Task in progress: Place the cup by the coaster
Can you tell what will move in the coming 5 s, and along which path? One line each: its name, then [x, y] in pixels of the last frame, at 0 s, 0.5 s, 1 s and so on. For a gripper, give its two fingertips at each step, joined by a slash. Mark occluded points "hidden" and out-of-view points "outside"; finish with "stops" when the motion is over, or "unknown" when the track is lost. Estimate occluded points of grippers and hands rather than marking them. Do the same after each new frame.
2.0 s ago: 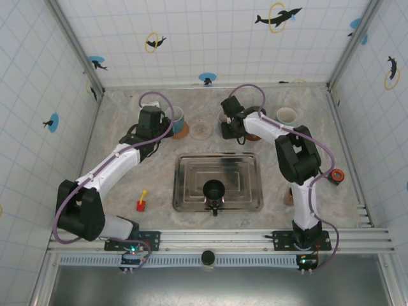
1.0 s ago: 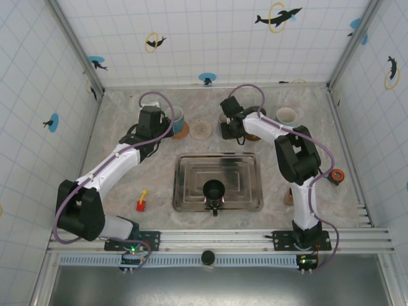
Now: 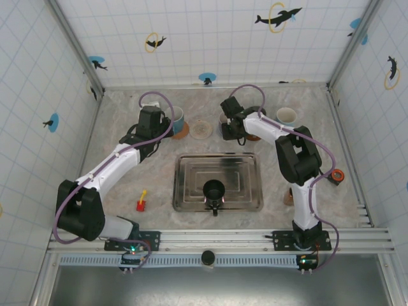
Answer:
robot's left gripper: [162, 123]/[170, 122] [161, 123]/[170, 121] [160, 121]/[169, 119] [162, 120]/[171, 118] [171, 119]/[179, 118] [186, 128]/[195, 129] [183, 148]/[193, 150] [184, 173]/[194, 176] [191, 192]/[202, 196] [200, 203]/[213, 209] [205, 202]/[217, 208]
robot's right gripper: [229, 135]/[232, 135] [226, 134]/[235, 133] [228, 132]/[238, 130] [232, 101]/[243, 101] [240, 110]/[251, 112] [239, 109]/[250, 112] [238, 110]/[249, 113] [237, 112]/[249, 115] [238, 113]/[251, 116] [241, 113]/[256, 116] [242, 112]/[257, 116]

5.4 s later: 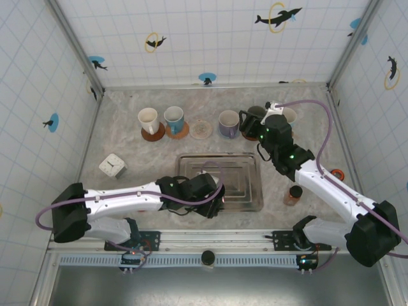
black mug: [214, 194] [214, 193] [214, 192] [213, 190] [212, 189] [211, 187] [210, 184] [208, 182] [206, 163] [203, 143] [199, 125]
robot's left gripper: [205, 203]/[218, 210] [207, 204]/[220, 210] [207, 203]/[217, 208] [202, 202]/[211, 206] [202, 200]/[211, 204] [205, 203]/[211, 206] [205, 202]/[208, 204] [201, 197]/[204, 198] [196, 182]/[199, 183] [198, 157]/[201, 158] [197, 139]/[200, 139]

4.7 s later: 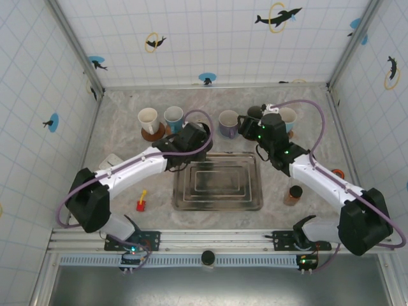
black mug: [201, 136] [197, 117] [198, 115] [199, 116] [200, 117] [200, 117] [200, 118] stops
robot's left gripper: [198, 150]/[201, 150] [195, 131]/[199, 131] [197, 127]/[200, 127] [198, 130]/[201, 130] [197, 130]/[200, 130] [196, 130]/[199, 130] [196, 131]/[199, 131] [197, 132]/[200, 132] stops

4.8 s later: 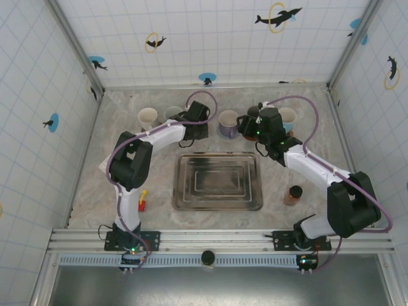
robot's left gripper: [198, 133]/[201, 133] [199, 133]/[202, 133] [199, 133]/[202, 133] [199, 133]/[203, 133] [197, 133]/[205, 132] [195, 123]/[206, 122] [170, 109]/[193, 109] [133, 118]/[160, 116] [110, 134]/[135, 128] [114, 140]/[138, 137] [128, 141]/[149, 142]
robot's right gripper: [238, 118]/[252, 122] [238, 118]/[252, 122] [238, 118]/[252, 122] [238, 119]/[252, 122] [238, 118]/[252, 122] [238, 118]/[253, 123] [244, 113]/[264, 119] [285, 118]/[310, 125] [296, 129]/[320, 136] [294, 132]/[317, 138] [291, 134]/[314, 139]

